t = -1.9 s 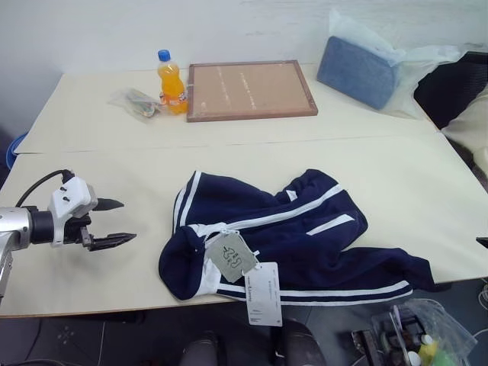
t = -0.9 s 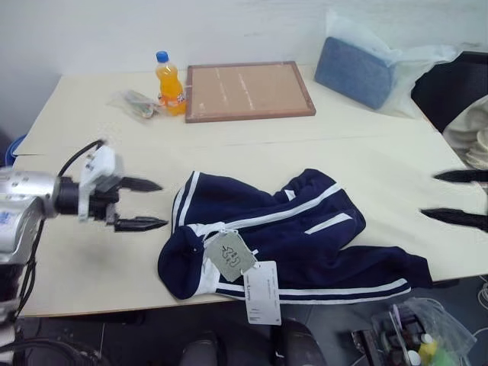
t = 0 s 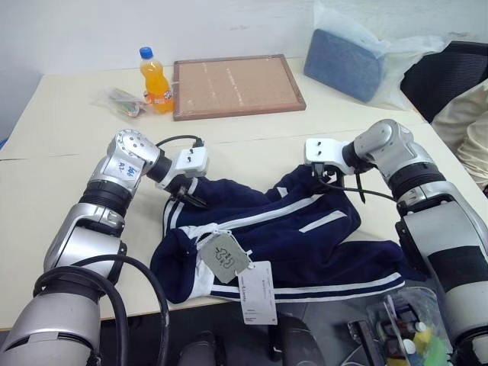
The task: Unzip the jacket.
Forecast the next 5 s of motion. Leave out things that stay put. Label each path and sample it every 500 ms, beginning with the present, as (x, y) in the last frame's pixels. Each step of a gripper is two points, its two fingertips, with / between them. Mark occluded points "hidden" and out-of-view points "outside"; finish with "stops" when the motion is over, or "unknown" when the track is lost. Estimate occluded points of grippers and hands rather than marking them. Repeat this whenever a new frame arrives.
navy jacket with white stripes: (276, 241) (280, 237) (291, 228) (299, 225) (299, 225) (303, 226) (306, 227) (308, 227) (308, 228) (304, 231) (296, 234)
grey paper tag: (224, 257) (230, 247) (243, 226) (250, 218) (251, 218) (255, 218) (258, 219) (260, 220) (260, 220) (254, 223) (247, 236)
white paper tag: (257, 293) (260, 287) (266, 272) (270, 264) (270, 265) (273, 265) (275, 265) (277, 265) (277, 265) (269, 269) (265, 283)
left gripper: (203, 201)/(207, 206) (203, 195)/(206, 199) (211, 172)/(212, 176) (217, 160)/(218, 169) (209, 152)/(204, 182) (218, 208)/(212, 247) (224, 233)/(220, 254) (226, 242)/(224, 248) (225, 240)/(223, 247) (211, 237)/(209, 243) (198, 255)/(196, 261)
right gripper: (311, 185)/(317, 193) (316, 173)/(320, 178) (338, 171)/(341, 175) (356, 176)/(358, 181) (391, 183)/(383, 211) (386, 212)/(389, 246) (390, 215)/(391, 246) (391, 223)/(390, 252) (387, 237)/(387, 253) (409, 262)/(409, 267) (413, 276)/(408, 287)

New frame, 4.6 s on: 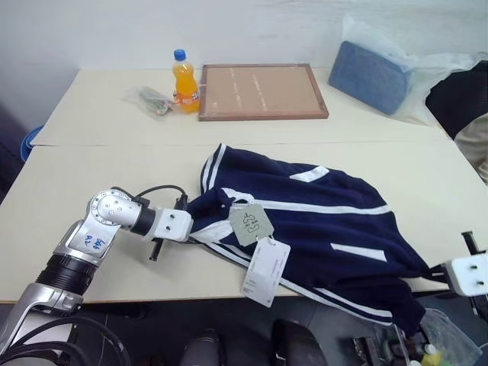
navy jacket with white stripes: (302, 233) (294, 235) (291, 235) (291, 235) (291, 235) (288, 235) (287, 235) (288, 235) (289, 234) (290, 234) (294, 234)
grey paper tag: (251, 224) (246, 239) (246, 239) (246, 239) (246, 239) (242, 240) (242, 240) (244, 239) (246, 237) (255, 233) (290, 233)
white paper tag: (265, 271) (265, 286) (265, 286) (265, 286) (265, 286) (262, 287) (262, 287) (262, 289) (262, 292) (264, 290) (291, 285)
left gripper: (204, 236)/(203, 242) (196, 259)/(194, 266) (193, 236)/(186, 269) (214, 215)/(207, 246) (229, 197)/(223, 227) (230, 200)/(224, 230) (230, 202)/(223, 233) (235, 203)/(228, 233) (240, 204)/(234, 234) (249, 207)/(242, 236) (254, 211)/(248, 237)
right gripper: (421, 271)/(421, 276) (411, 277)/(405, 290) (393, 226)/(393, 273) (338, 204)/(332, 243) (293, 178)/(287, 218) (267, 201)/(268, 234) (300, 180)/(297, 218) (281, 198)/(279, 225) (262, 216)/(260, 231) (254, 228)/(252, 233) (287, 230)/(285, 233)

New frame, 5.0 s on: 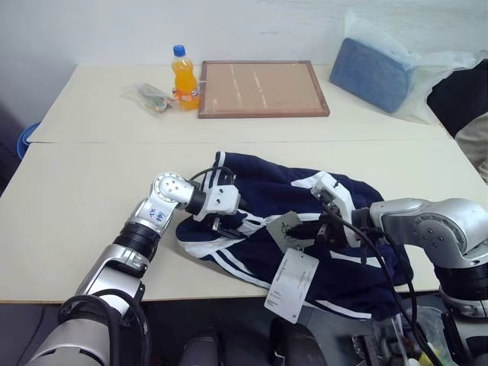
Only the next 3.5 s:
grey paper tag: (290, 233) (287, 234) (283, 234) (283, 233) (288, 226) (355, 226) (407, 222) (429, 209)
white paper tag: (291, 285) (291, 284) (290, 283) (290, 282) (292, 274) (344, 254) (398, 246) (434, 234)
left gripper: (254, 211)/(248, 237) (264, 191)/(260, 224) (277, 195)/(271, 224) (258, 212)/(254, 228) (256, 216)/(253, 223) (254, 216)/(252, 222) (245, 212)/(243, 221) (233, 204)/(234, 221)
right gripper: (287, 230)/(285, 233) (283, 230)/(282, 234) (278, 229)/(277, 233) (278, 228)/(276, 232) (284, 223)/(282, 226) (354, 223)/(352, 226) (406, 217)/(402, 223) (429, 199)/(421, 207)

